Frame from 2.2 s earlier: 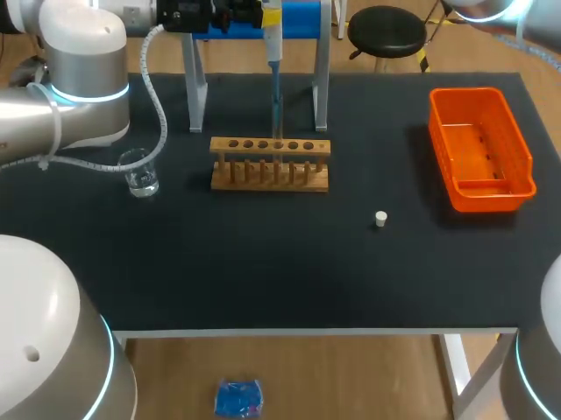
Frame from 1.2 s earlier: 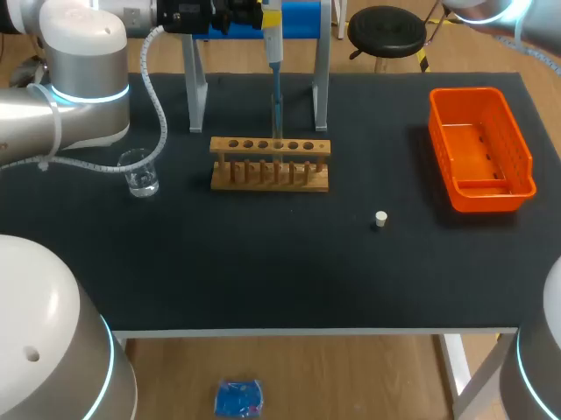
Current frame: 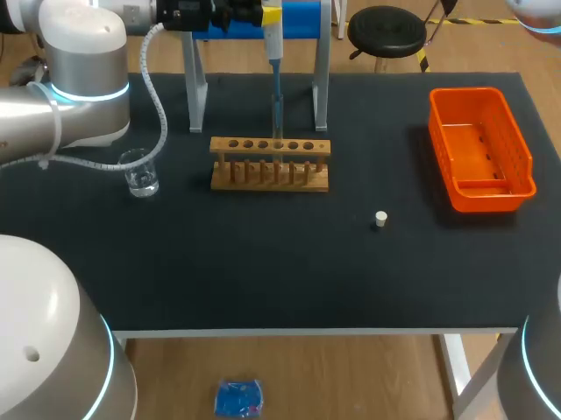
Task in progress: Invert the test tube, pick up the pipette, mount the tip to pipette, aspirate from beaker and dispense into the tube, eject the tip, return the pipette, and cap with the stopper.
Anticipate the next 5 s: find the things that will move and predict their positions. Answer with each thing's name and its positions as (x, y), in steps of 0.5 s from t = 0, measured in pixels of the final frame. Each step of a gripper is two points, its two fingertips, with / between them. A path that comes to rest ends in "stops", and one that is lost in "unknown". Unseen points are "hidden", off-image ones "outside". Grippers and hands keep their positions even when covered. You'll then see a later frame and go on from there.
white and blue pipette: (273, 33) (273, 33) (273, 33) (273, 33) (273, 33) (273, 31) (273, 24) (275, 16) (279, 8) (268, 2) (232, 0)
translucent pipette tip: (279, 116) (279, 116) (279, 116) (279, 116) (279, 116) (278, 115) (277, 110) (277, 104) (278, 95) (264, 87) (227, 82)
robot's left gripper: (278, 5)/(281, 11) (278, 5)/(281, 11) (278, 5)/(281, 11) (278, 5)/(281, 11) (278, 5)/(281, 11) (278, 4)/(281, 10) outside/(282, 0) outside outside outside outside
robot's right gripper: outside (352, 55)/(360, 23) (348, 102)/(355, 71) (325, 122)/(331, 89) stops

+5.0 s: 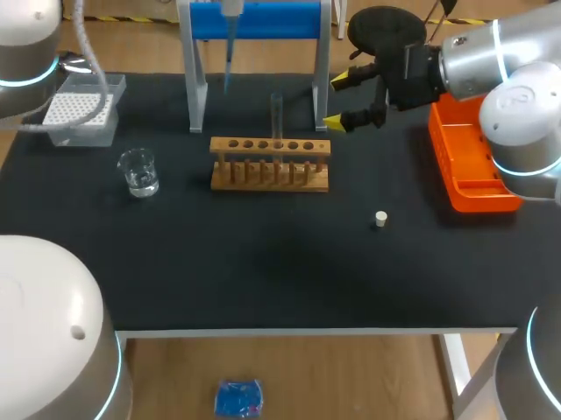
white and blue pipette: (232, 0) (198, 58) (213, 88) (238, 105) (253, 106) (262, 107) (268, 108) stops
translucent pipette tip: (227, 82) (206, 144) (222, 170) (244, 184) (254, 184) (264, 183) (270, 184) stops
robot's left gripper: outside (195, 24)/(198, 33) (216, 67)/(220, 77) (243, 79)/(246, 89) (259, 81)/(261, 91) (268, 79)/(271, 89) (276, 83)/(278, 93) stops
robot's right gripper: (322, 122)/(329, 88) (322, 122)/(328, 89) (322, 122)/(328, 89) (322, 122)/(328, 89) (322, 122)/(328, 89) (322, 122)/(328, 89) (322, 122)/(328, 89) (322, 122)/(328, 89) (330, 154)/(330, 119) (340, 171)/(333, 132) (306, 152)/(300, 115)

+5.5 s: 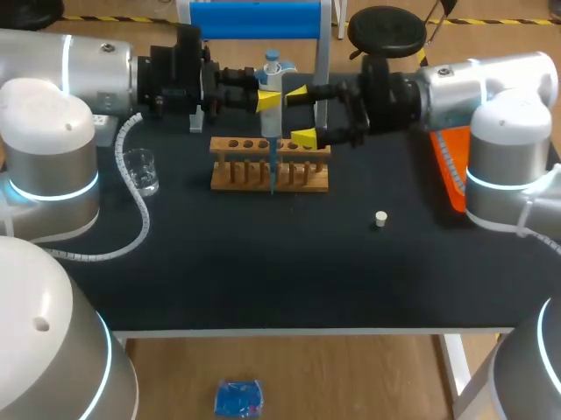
white and blue pipette: (272, 110) (272, 110) (272, 110) (272, 110) (272, 110) (273, 110) (273, 110) (296, 107) (380, 89) (469, 87) (505, 90)
translucent pipette tip: (273, 185) (273, 185) (273, 185) (273, 185) (273, 184) (274, 184) (275, 184) (299, 180) (367, 165) (447, 160) (478, 159)
robot's left gripper: (278, 84)/(280, 94) (278, 84)/(280, 94) (278, 84)/(280, 94) (278, 84)/(280, 94) (278, 84)/(280, 94) (278, 84)/(280, 94) (277, 78)/(281, 100) (276, 71)/(283, 108) stops
robot's right gripper: (288, 136)/(282, 103) (268, 139)/(263, 102) (260, 134)/(257, 97) (258, 125)/(256, 98) (256, 119)/(254, 98) (254, 113)/(253, 102) (255, 113)/(254, 103) (281, 111)/(279, 101) (367, 94)/(363, 84) (455, 90)/(452, 80) (500, 93)/(496, 84)

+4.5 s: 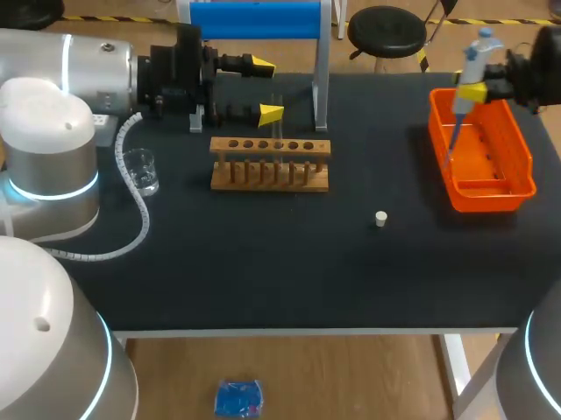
white and blue pipette: (469, 87) (505, 90) (519, 93) stops
translucent pipette tip: (447, 160) (478, 159) (490, 158) stops
robot's left gripper: (276, 71)/(283, 108) (275, 71)/(283, 108) (275, 71)/(283, 108) (275, 71)/(283, 108) (275, 71)/(283, 108) (316, 35)/(327, 72) outside/(409, 30) (455, 4)/(475, 34) (467, 8)/(487, 38) (503, 25)/(513, 38) (518, 40)/(518, 40)
robot's right gripper: (455, 90)/(452, 80) (500, 93)/(496, 84) (505, 95)/(500, 86) stops

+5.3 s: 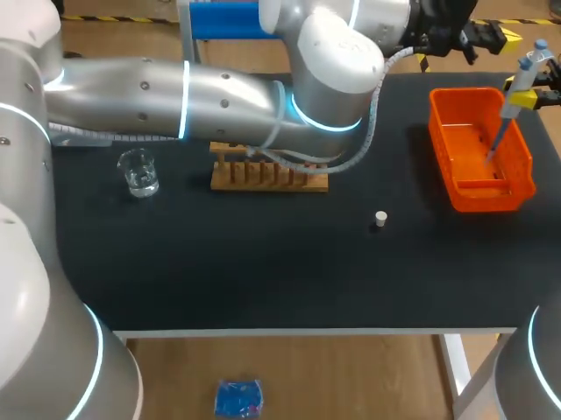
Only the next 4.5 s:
translucent pipette tip: (489, 157) (489, 157) (489, 157) (489, 157) (492, 159) (494, 160) (485, 174) (476, 187) (471, 191) (469, 192)
robot's left gripper: (521, 40)/(521, 40) (533, 43)/(533, 43) (534, 47)/(534, 47) (533, 50)/(533, 50) (533, 57)/(533, 57) (531, 58)/(531, 58) (535, 61)/(535, 61) (536, 60)/(536, 60) (533, 43)/(537, 50) (492, 35)/(511, 65)

